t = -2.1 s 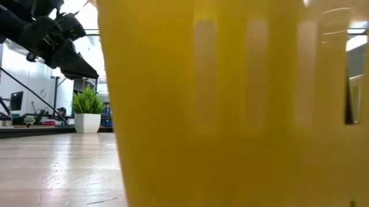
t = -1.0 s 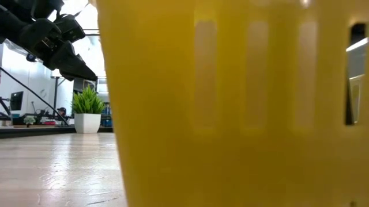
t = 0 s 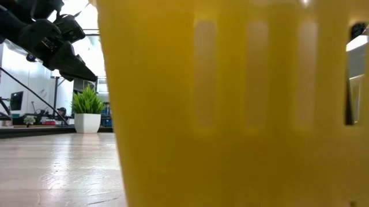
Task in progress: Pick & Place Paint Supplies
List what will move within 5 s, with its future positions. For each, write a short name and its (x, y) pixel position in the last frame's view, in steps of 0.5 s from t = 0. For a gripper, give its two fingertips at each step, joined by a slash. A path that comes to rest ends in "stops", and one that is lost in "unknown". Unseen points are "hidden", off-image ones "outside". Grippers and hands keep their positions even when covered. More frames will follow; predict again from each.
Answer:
robot's left gripper: (95, 79)/(93, 76) (95, 79)/(93, 76) (98, 76)/(96, 72) (111, 59)/(112, 53) (127, 76)/(130, 71) (139, 95)/(143, 91) (131, 103)/(135, 102) (121, 128)/(125, 128) (124, 132)/(128, 132) (128, 132)/(132, 131) (129, 132)/(133, 131)

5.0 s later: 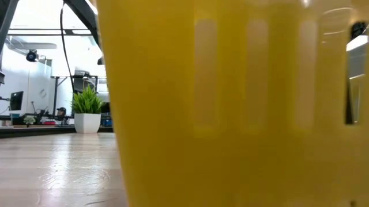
robot's left gripper: (129, 132)/(133, 131) (130, 136)/(133, 135) (134, 135)/(135, 135) (143, 133)/(143, 133) (170, 109)/(170, 109) (185, 91)/(186, 91) (198, 81)/(198, 81) (209, 104)/(209, 104) (211, 122)/(212, 122) (207, 128)/(208, 128) (201, 134)/(201, 134)
robot's right gripper: (221, 46)/(221, 48) (221, 46)/(221, 48) (221, 46)/(221, 48) (221, 46)/(221, 48) (221, 46)/(221, 48) (221, 46)/(221, 48) (221, 46)/(221, 48) (221, 49)/(221, 51) (221, 53)/(221, 55) stops

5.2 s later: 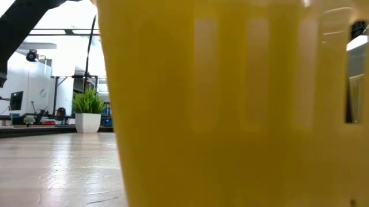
robot's left gripper: (200, 136)/(200, 136) (201, 136)/(202, 136) (202, 136)/(206, 134) (206, 133)/(211, 130) (205, 123)/(210, 120) (203, 95)/(207, 91) (198, 82)/(201, 79) (159, 57)/(158, 53) (123, 31)/(119, 26) (104, 27)/(98, 21) (92, 32)/(86, 27)

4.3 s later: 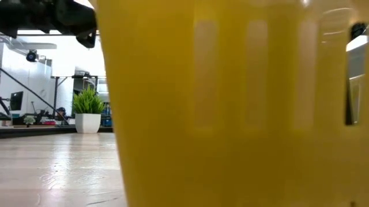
robot's left gripper: (110, 20)/(105, 15) (94, 32)/(89, 26) (93, 29)/(87, 24) (92, 33)/(86, 28) (91, 36)/(85, 30) (91, 37)/(85, 32) (90, 37)/(84, 32) (90, 37)/(84, 32) (86, 46)/(80, 41) stops
robot's right gripper: (222, 54)/(221, 56) (222, 54)/(221, 56) (222, 54)/(221, 56) (222, 54)/(221, 56) (222, 54)/(221, 56) (222, 54)/(221, 56) (221, 54)/(221, 57) (202, 96)/(202, 97) (195, 119)/(195, 119) (197, 128)/(197, 128) (199, 137)/(201, 136)

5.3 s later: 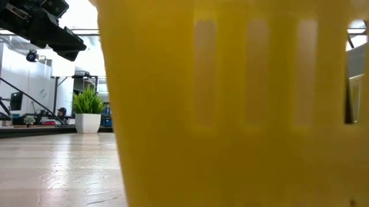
robot's right gripper: (200, 139)/(202, 138) (209, 145)/(210, 143) (211, 145)/(211, 144) (212, 145)/(212, 145) (213, 136)/(213, 136) (224, 99)/(224, 99) (261, 53)/(261, 54) (334, 8)/(333, 9) outside outside outside

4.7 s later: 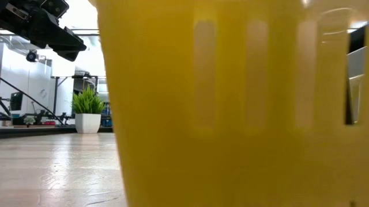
robot's right gripper: outside outside outside outside/(338, 9) (259, 8)/(256, 13) (217, 33)/(216, 35) (222, 65)/(222, 66) (224, 58)/(224, 58) (254, 49)/(254, 49) (274, 44)/(274, 44) (286, 43)/(286, 43)

